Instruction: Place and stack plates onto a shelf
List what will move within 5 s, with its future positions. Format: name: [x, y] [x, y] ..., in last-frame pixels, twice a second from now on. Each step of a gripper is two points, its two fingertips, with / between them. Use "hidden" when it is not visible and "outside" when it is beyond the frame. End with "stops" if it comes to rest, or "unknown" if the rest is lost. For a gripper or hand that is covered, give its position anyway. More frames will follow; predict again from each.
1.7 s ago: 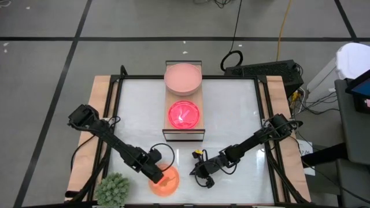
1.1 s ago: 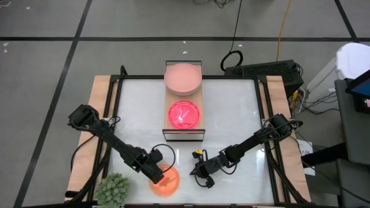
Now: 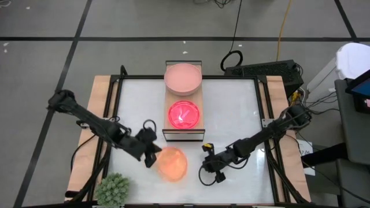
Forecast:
translucent orange plate: [171, 164] [176, 146] [180, 129] [184, 112] [185, 113] [185, 114] [185, 116] stops
robot's left gripper: [161, 150]/[161, 150] [168, 127]/[168, 127] [171, 98]/[171, 98] [171, 102]/[172, 102] [172, 106]/[172, 106] [170, 105]/[172, 106] [170, 107]/[171, 108] [168, 109]/[169, 111] [167, 105]/[168, 107] [166, 110]/[167, 113] [166, 113]/[167, 115]
robot's right gripper: [201, 167]/[201, 167] [205, 166]/[205, 166] [207, 166]/[207, 166] [207, 166]/[207, 166] [207, 166]/[207, 166] [207, 166]/[207, 166] [207, 166]/[207, 166] [207, 166]/[207, 166] [206, 163]/[206, 163] [198, 151]/[198, 151] [189, 137]/[189, 137]

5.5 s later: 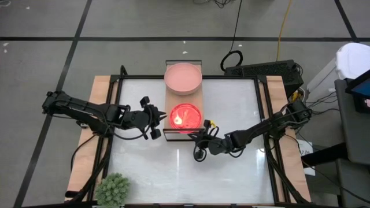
robot's left gripper: [166, 113]/[167, 116] [166, 113]/[167, 116] [166, 114]/[167, 116] [166, 114]/[167, 116] [167, 117]/[168, 120] [168, 119]/[168, 120] [155, 114]/[155, 115] [151, 114]/[151, 115] [151, 116]/[151, 116] [152, 119]/[152, 119] [151, 121]/[151, 121]
robot's right gripper: [188, 132]/[188, 132] [186, 130]/[186, 130] [188, 130]/[188, 130] [186, 133]/[186, 133] [194, 136]/[194, 136] [215, 132]/[215, 132] [227, 129]/[227, 129] [226, 132]/[226, 132] [225, 128]/[225, 128] stops

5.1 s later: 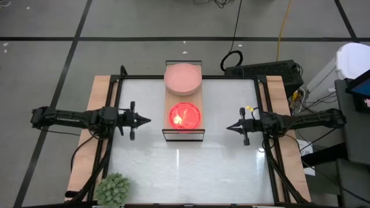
robot's left gripper: [151, 121]/[151, 121] [148, 120]/[148, 121] [144, 119]/[144, 119] [145, 120]/[145, 120] [144, 120]/[144, 120] [144, 122]/[144, 122] [143, 123]/[143, 123] stops
robot's right gripper: [226, 129]/[226, 129] [227, 123]/[227, 123] [228, 121]/[228, 121] [228, 121]/[228, 121] stops

